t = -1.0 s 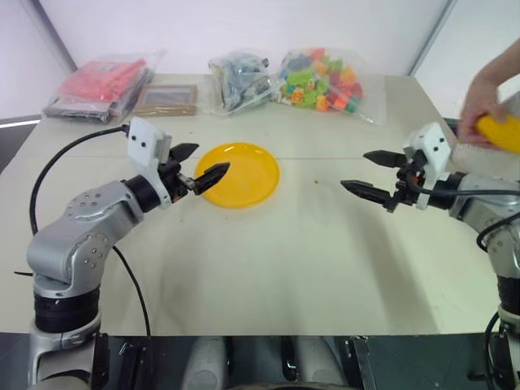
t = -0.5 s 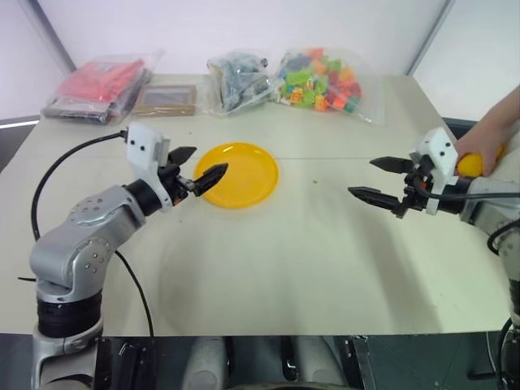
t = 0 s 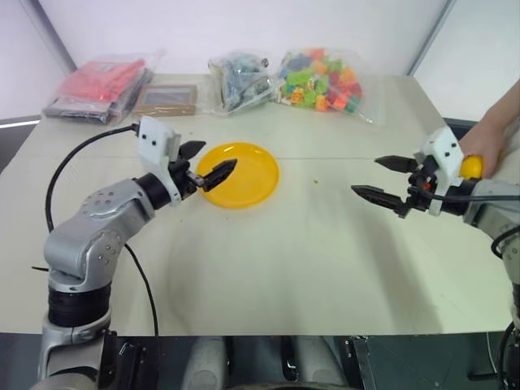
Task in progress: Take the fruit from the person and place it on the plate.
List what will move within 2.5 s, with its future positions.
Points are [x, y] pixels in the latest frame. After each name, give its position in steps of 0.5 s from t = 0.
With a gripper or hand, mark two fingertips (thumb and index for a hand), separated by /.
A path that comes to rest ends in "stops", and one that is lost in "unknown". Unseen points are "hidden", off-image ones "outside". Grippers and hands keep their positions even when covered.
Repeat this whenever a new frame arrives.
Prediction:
yellow mango: [476, 164] [412, 120] [318, 73] [324, 76] [326, 72] [320, 77]
left gripper: [206, 142]/[237, 159] [207, 134]/[239, 153] [206, 131]/[238, 149] [204, 129]/[237, 148] [203, 129]/[236, 148] [197, 131]/[231, 149]
right gripper: [375, 160]/[351, 187] [376, 159]/[353, 186] [370, 141]/[345, 168] [358, 106]/[333, 129] [344, 91]/[322, 109] [326, 85]/[307, 100]
human hand: [486, 176]/[456, 163] [401, 120]/[383, 116] [306, 50]/[294, 62] [313, 54]/[297, 66] [316, 50]/[298, 64] [312, 41]/[292, 51]

